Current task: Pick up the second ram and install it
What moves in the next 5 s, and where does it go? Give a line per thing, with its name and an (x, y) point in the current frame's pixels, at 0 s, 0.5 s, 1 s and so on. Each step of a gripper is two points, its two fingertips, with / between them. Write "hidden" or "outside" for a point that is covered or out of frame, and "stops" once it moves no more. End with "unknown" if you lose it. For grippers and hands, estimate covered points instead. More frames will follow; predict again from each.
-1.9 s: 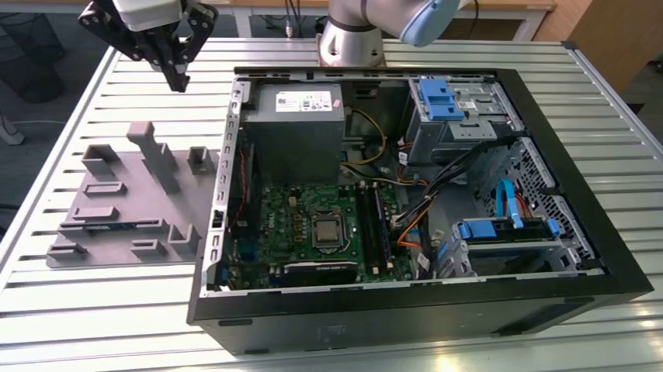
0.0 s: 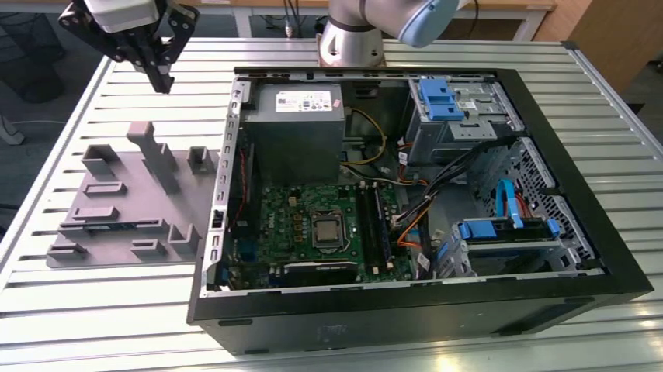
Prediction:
gripper: (165, 90)/(165, 90) (161, 90)/(161, 90) (157, 90)/(156, 90) (152, 90)/(151, 90) (146, 91)/(146, 91) (138, 91)/(137, 91) (129, 95)/(129, 95) (120, 100)/(120, 100) (107, 104)/(106, 104) (86, 105)/(85, 105) (66, 107)/(65, 107)

